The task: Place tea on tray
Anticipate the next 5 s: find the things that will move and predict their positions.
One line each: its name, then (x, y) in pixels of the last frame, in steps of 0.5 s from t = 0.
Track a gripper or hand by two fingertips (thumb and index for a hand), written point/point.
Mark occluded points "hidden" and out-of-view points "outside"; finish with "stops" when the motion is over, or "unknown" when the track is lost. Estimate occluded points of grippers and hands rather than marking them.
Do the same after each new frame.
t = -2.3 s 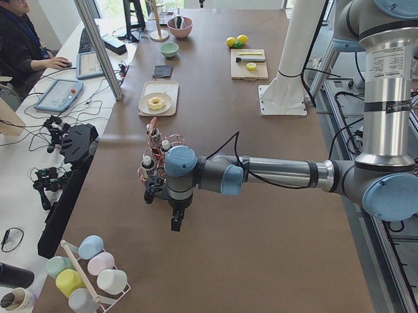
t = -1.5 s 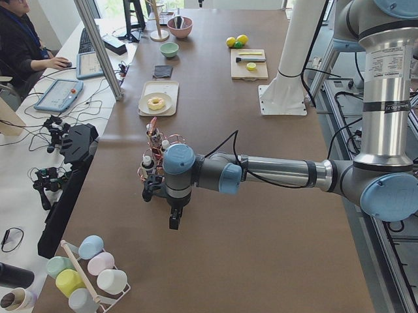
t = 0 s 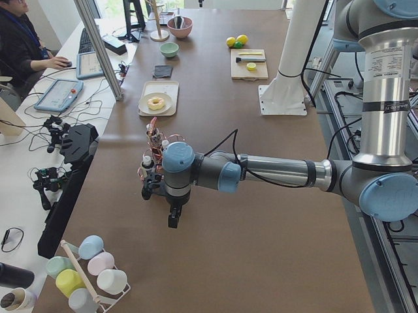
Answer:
human hand on the right: (63, 60)/(71, 62) (63, 60)/(71, 62) (63, 59)/(71, 61) (63, 59)/(71, 61) (63, 59)/(71, 61) (63, 59)/(70, 61) (63, 59)/(69, 61) (62, 59)/(68, 61) (52, 53)/(55, 56) (35, 44)/(32, 48) outside
human hand on the left: (49, 55)/(53, 58) (49, 55)/(53, 58) (49, 55)/(53, 58) (43, 56)/(47, 59) (36, 56)/(40, 59) (35, 52)/(40, 54) (33, 48)/(40, 48) (39, 50)/(45, 53) outside outside outside
robot's left gripper: (175, 225)/(180, 202) (175, 225)/(180, 203) (175, 225)/(180, 202) (176, 225)/(181, 203) (172, 220)/(179, 198) (178, 197)/(185, 178) (197, 167)/(202, 148) (194, 148)/(199, 130) (184, 142)/(189, 126) (175, 146)/(180, 130) (163, 149)/(169, 134)

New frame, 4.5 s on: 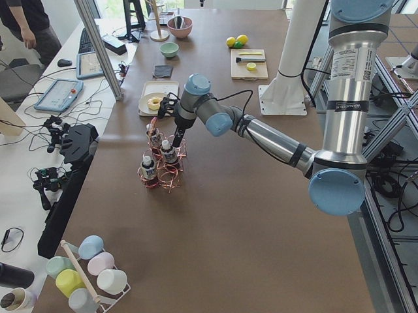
robot's left gripper: (175, 146)/(180, 130) (163, 149)/(169, 134) (158, 150)/(163, 135) (164, 149)/(169, 133) (167, 151)/(173, 135) (166, 151)/(171, 137) (162, 150)/(166, 138) (160, 149)/(164, 139) (162, 150)/(166, 140) (162, 147)/(164, 141) (159, 141)/(161, 136)

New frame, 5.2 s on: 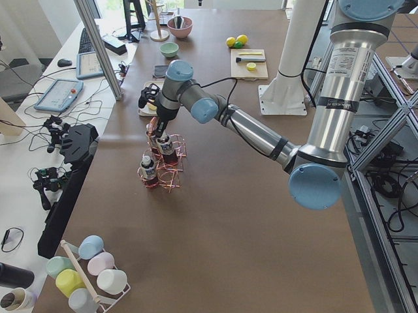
tea bottle with white cap: (167, 149) (169, 142) (175, 131) (187, 114) (198, 97) (208, 85) (213, 79) (215, 82) (216, 85) stops
robot's left gripper: (158, 137)/(160, 132) (159, 126)/(162, 121) (170, 118)/(172, 112) (191, 106)/(193, 100) (201, 82)/(201, 77) (203, 69)/(202, 65) (210, 66)/(210, 62) (214, 68)/(214, 65) (215, 71)/(215, 68) stops

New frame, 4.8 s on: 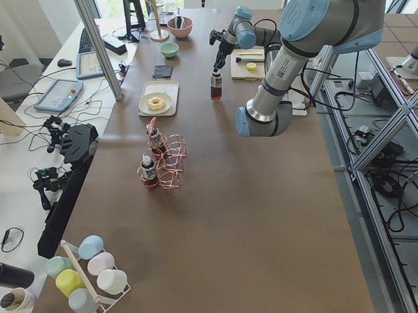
robot's left gripper: (215, 73)/(215, 69) (215, 74)/(215, 68) (213, 71)/(214, 61) (202, 77)/(203, 66) (197, 89)/(197, 77) (178, 106)/(180, 94) (155, 141)/(162, 127) (163, 181)/(175, 163) (161, 211)/(173, 192) (171, 221)/(181, 200) (175, 224)/(184, 202)
robot's right gripper: (203, 9)/(203, 4) (203, 9)/(203, 4) (203, 9)/(203, 4) (201, 9)/(201, 4) (199, 14)/(199, 10) (193, 25)/(192, 21) (190, 39)/(190, 33) (190, 46)/(191, 40) (197, 54)/(198, 47) (202, 59)/(204, 51) (210, 67)/(211, 59)

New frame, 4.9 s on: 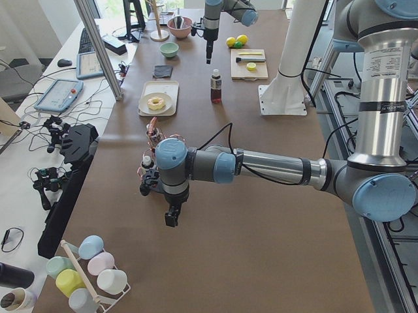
tea bottle with white cap: (216, 87) (216, 87) (216, 87) (216, 87) (216, 87) (216, 87) (216, 86) (216, 86) (213, 84) (197, 78) (181, 72)
robot's left gripper: (175, 224)/(184, 202) (175, 224)/(184, 202) (175, 225)/(183, 203) (172, 224)/(180, 201) (169, 223)/(177, 200) (167, 222)/(175, 199) (165, 220)/(173, 197) stops
robot's right gripper: (208, 65)/(209, 57) (215, 74)/(215, 65) (214, 78)/(214, 69) (213, 78)/(213, 69) (214, 78)/(214, 69) (214, 78)/(214, 71) (215, 77)/(215, 71) (215, 78)/(215, 72) (213, 72)/(213, 69) (203, 60)/(203, 57) (180, 53)/(181, 49)

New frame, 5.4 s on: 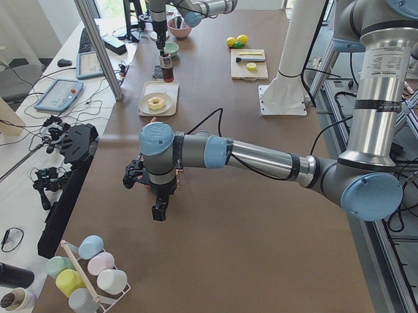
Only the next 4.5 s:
tea bottle with white cap: (167, 67) (162, 70) (160, 72) (158, 74) stops
robot's left gripper: (163, 218)/(171, 195) (158, 218)/(167, 195) (153, 218)/(161, 195) (147, 218)/(156, 195) (142, 218)/(151, 195) (142, 218)/(151, 195) (143, 219)/(152, 196) (145, 217)/(153, 193) (145, 222)/(153, 197) (159, 230)/(166, 204)
robot's right gripper: (163, 55)/(164, 52) (158, 59)/(159, 55) (154, 62)/(155, 59) (155, 65)/(155, 62) (155, 66)/(156, 62) (156, 63)/(158, 54) (177, 42)/(178, 33) (186, 26)/(184, 16) (189, 17)/(187, 9) (199, 7)/(198, 1)

